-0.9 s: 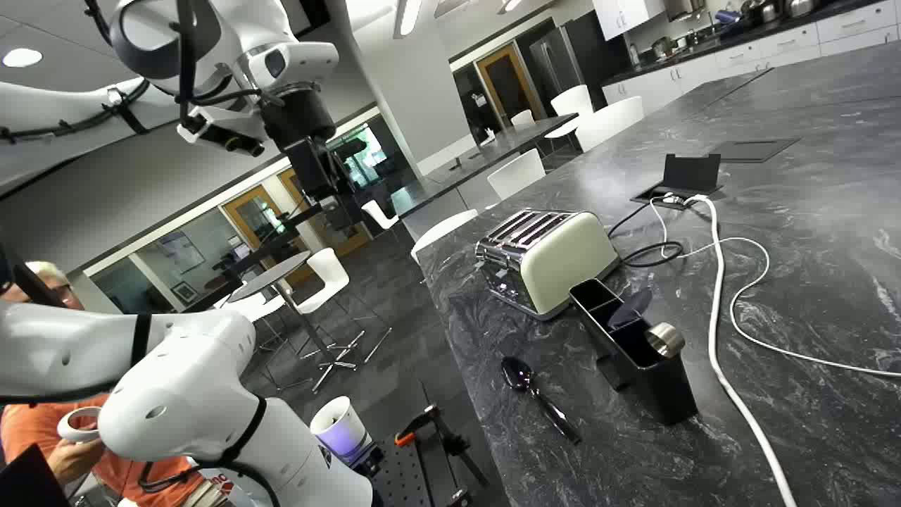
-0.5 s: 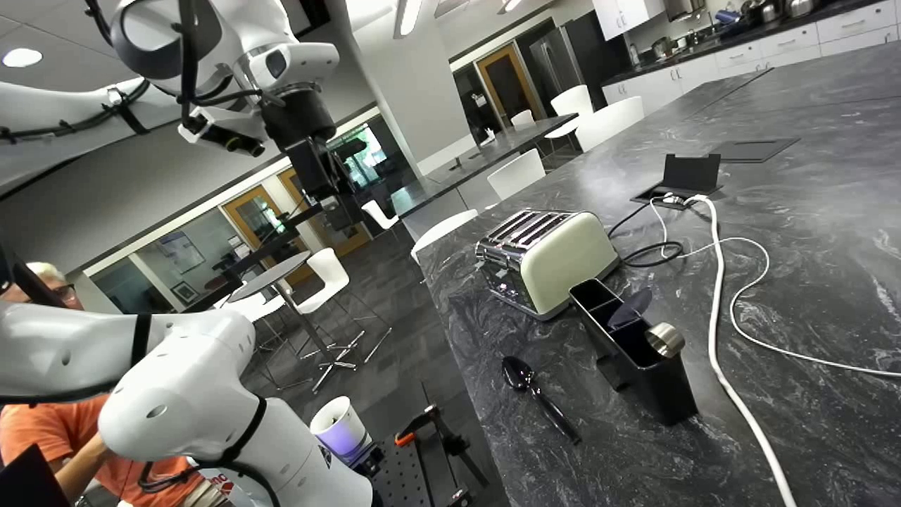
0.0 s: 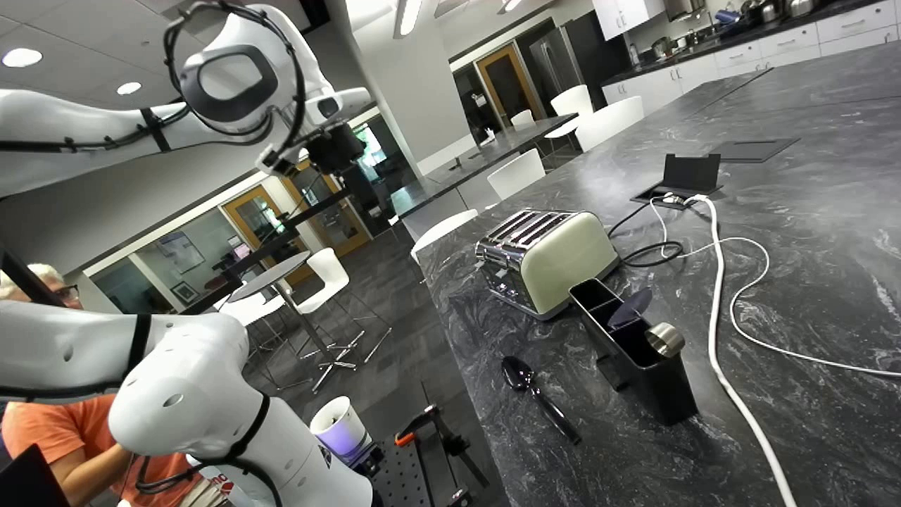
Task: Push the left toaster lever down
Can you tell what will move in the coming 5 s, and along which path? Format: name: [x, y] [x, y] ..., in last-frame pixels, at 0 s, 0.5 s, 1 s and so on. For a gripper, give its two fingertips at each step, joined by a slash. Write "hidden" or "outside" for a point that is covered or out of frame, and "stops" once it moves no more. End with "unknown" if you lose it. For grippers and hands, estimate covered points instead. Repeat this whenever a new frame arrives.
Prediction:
toaster lever: [479, 265] [479, 265] [479, 265] [479, 265] [479, 265] [479, 265] [479, 265] [481, 268] [484, 275] [489, 283] [490, 284]
gripper: [388, 227]/[382, 224] [450, 236]/[438, 231] [466, 258]/[457, 251] [469, 268]/[460, 261] [471, 269]/[464, 265] [472, 258]/[472, 258] [479, 259]/[478, 259] [480, 264]/[480, 264] [483, 270]/[483, 270] [488, 279]/[488, 278] [488, 281]/[488, 281]

